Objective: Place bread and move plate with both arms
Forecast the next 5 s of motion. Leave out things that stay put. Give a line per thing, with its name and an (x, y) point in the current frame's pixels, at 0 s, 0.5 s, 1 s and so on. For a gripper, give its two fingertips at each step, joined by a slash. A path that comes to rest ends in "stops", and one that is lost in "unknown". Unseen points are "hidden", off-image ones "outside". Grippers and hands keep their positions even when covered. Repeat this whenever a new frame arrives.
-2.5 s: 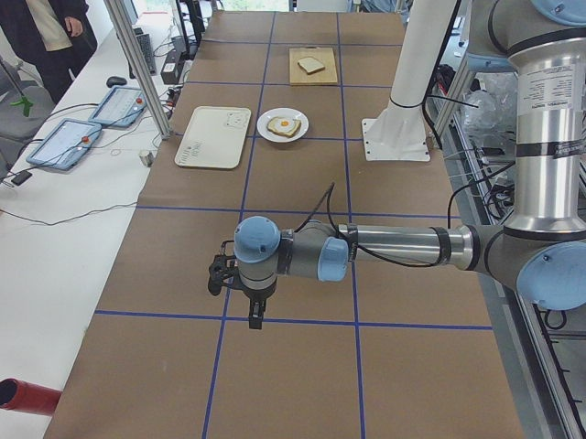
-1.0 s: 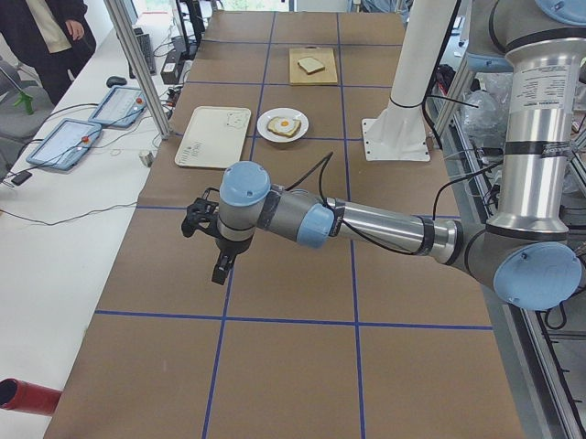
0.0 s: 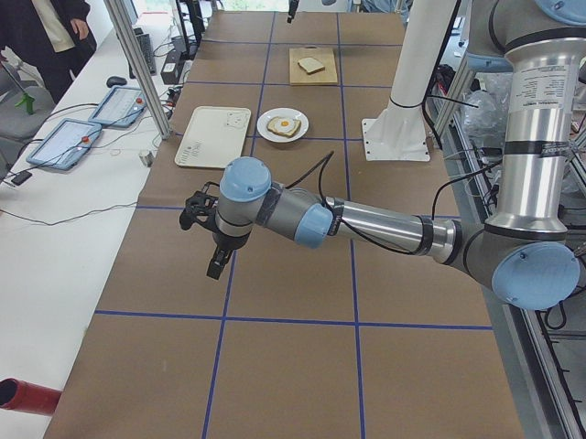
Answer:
plain bread slice: (311, 65) (311, 65) (311, 65) (311, 65) (311, 66) (312, 66) (312, 67) (311, 65) (308, 61) (305, 57) (286, 62)
robot's right gripper: (291, 29)/(293, 25) (298, 50)/(301, 46) (307, 58)/(310, 55) (311, 62)/(312, 59) (310, 64)/(311, 61) (310, 65)/(310, 63) (310, 66)/(311, 65) (312, 66)/(312, 65) (310, 56)/(310, 56) (303, 48)/(303, 48) (285, 47)/(285, 47)

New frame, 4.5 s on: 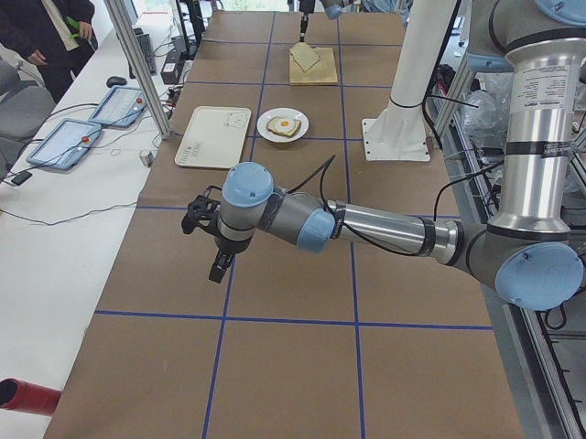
plain bread slice: (305, 57) (285, 62) (274, 73) (281, 92) (287, 110) (286, 116) (283, 120) stops
robot's left gripper: (217, 277)/(232, 247) (218, 278)/(232, 248) (218, 283)/(233, 252) (219, 285)/(233, 254) (220, 290)/(234, 259) (221, 291)/(234, 260) (220, 290)/(234, 259) (220, 290)/(234, 259) (217, 283)/(231, 253) (209, 243)/(223, 214) (229, 184)/(235, 157)
robot's right gripper: (302, 47)/(302, 47) (284, 47)/(284, 48) (270, 62)/(270, 62) (276, 88)/(276, 88) (282, 100)/(282, 100) (279, 105)/(279, 105) (276, 110)/(275, 110) (273, 112)/(272, 111) (268, 103)/(263, 99) (248, 75)/(248, 67) (253, 37)/(251, 28)

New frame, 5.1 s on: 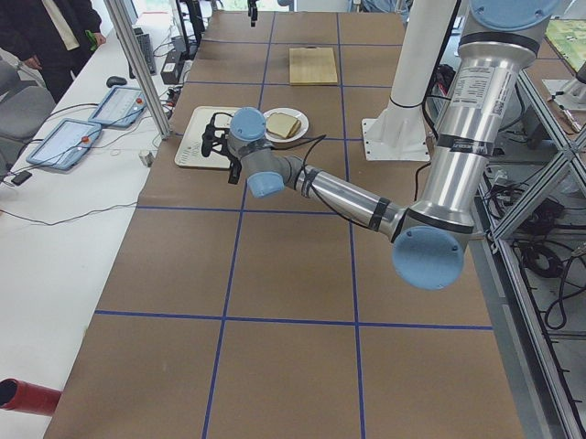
robot's left gripper: (232, 178)/(237, 152) (264, 147)/(264, 124) (279, 142)/(278, 122) (278, 142)/(277, 131) (277, 145)/(276, 136) (281, 143)/(280, 136) (282, 142)/(281, 138) (284, 142)/(284, 138) (286, 138)/(286, 135) (287, 137)/(287, 135) (288, 131)/(288, 129)
robot's right gripper: (255, 32)/(253, 23) (277, 7)/outside (285, 4)/outside stops

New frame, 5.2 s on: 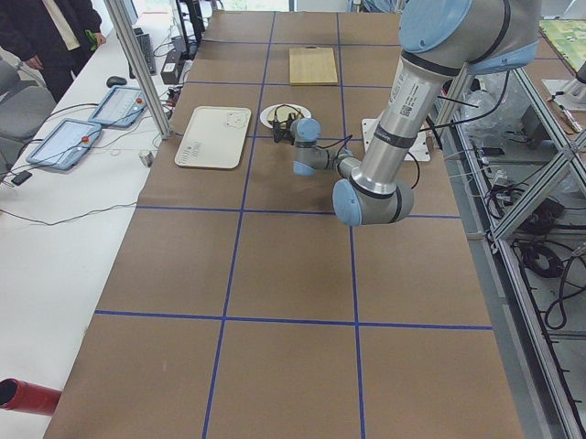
plain bread slice: (285, 116) (261, 114) (237, 112) (218, 113) (213, 120) (209, 127) (207, 130) hidden hidden hidden hidden
white round plate: (286, 118) (262, 116) (238, 114) (218, 114) (213, 121) (208, 128) stops
toast with fried egg: hidden hidden hidden (219, 115) (214, 122) (210, 129) (208, 133) hidden hidden hidden hidden
robot's left gripper: (288, 128)/(288, 127) (280, 119)/(280, 118) (256, 120)/(256, 119) (229, 126)/(228, 125) (220, 141)/(219, 139) (231, 134)/(226, 118) (246, 141)/(246, 122) (224, 163)/(237, 152) (191, 240)/(211, 220) (215, 321)/(230, 290) (234, 321)/(245, 288)

